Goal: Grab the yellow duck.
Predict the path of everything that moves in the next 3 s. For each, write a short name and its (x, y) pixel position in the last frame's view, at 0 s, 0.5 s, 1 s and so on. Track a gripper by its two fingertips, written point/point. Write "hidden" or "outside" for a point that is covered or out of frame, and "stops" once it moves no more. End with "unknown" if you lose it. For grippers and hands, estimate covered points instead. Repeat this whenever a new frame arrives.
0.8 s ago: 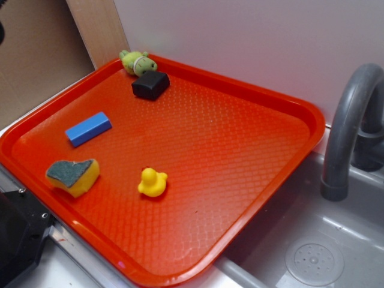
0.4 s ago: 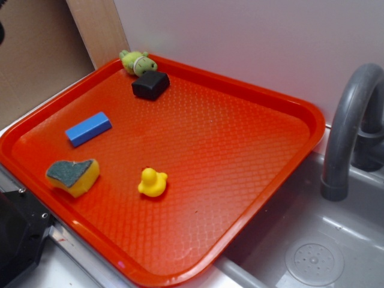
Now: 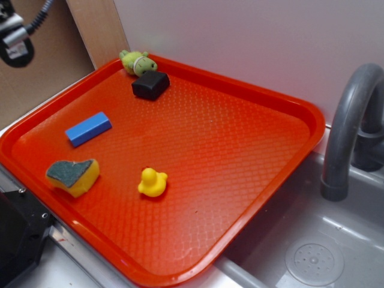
yellow rubber duck: (153, 182) (153, 182) (153, 182) (153, 182) (148, 175) (134, 157) (121, 139)
robot's right gripper: (7, 38)/(23, 61) (75, 52)/(74, 86) (115, 96)/(112, 134) (142, 137)/(134, 178) (161, 171)/(149, 214) (163, 187)/(155, 217) (130, 142)/(132, 165)

